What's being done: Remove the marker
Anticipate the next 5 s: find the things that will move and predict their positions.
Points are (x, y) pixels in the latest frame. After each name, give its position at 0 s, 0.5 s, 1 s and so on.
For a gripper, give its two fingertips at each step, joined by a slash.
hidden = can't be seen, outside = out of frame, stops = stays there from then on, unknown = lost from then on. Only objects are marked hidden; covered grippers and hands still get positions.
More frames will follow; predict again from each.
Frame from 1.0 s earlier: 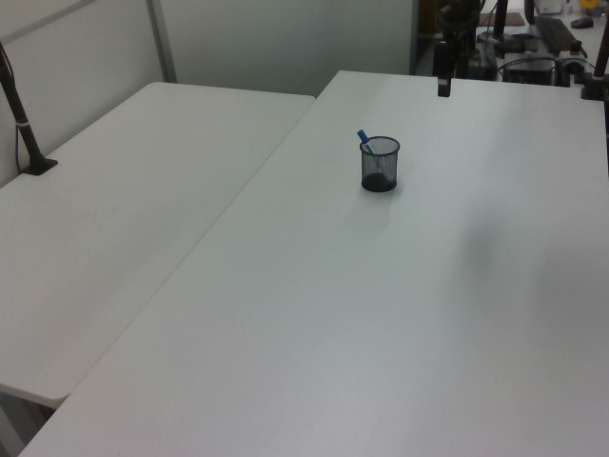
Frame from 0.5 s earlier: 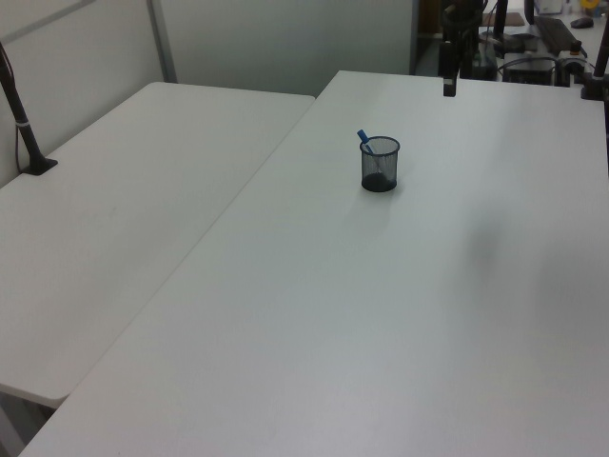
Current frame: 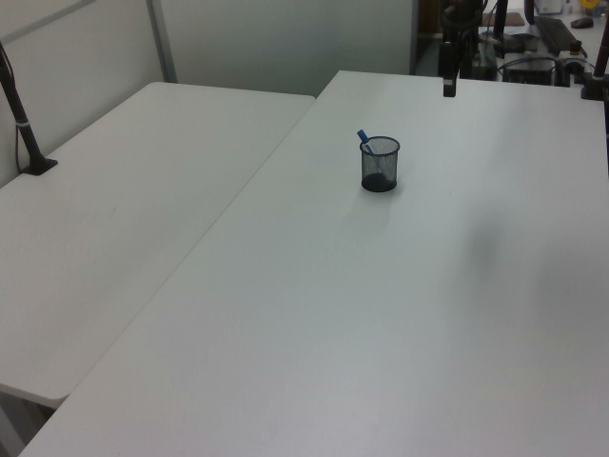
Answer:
gripper: (464, 79)/(450, 96) (435, 80)/(419, 97) (396, 96)/(378, 112) (384, 107)/(365, 123) (374, 119)/(358, 134) (372, 126)/(356, 139) (364, 132)/(354, 139) (361, 132)/(355, 136) (356, 121)/(350, 125) (354, 97)/(345, 102) (363, 110)/(349, 121)

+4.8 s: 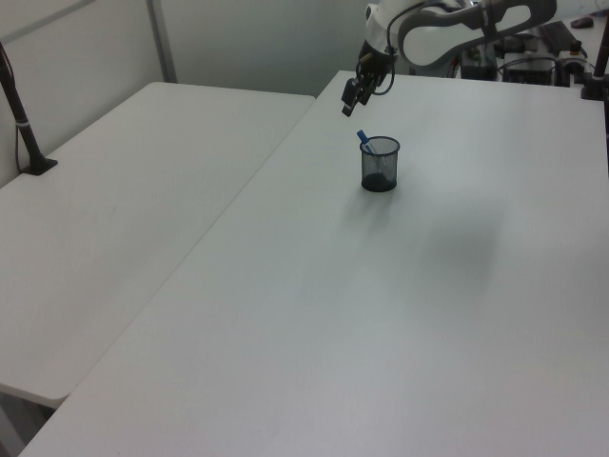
blue and white marker: (374, 157) (374, 157) (376, 156) (373, 147) (365, 98) (384, 132) (412, 184) (440, 227) (452, 241) stops
gripper: (361, 103)/(346, 114) (367, 128)/(355, 139) (363, 135)/(360, 138) (360, 126)/(356, 130) (352, 70)/(348, 73) (358, 96)/(355, 99) (390, 166)/(387, 170) (411, 220)/(409, 224) (423, 232)/(420, 238) (423, 224)/(416, 242) (418, 160)/(405, 182)

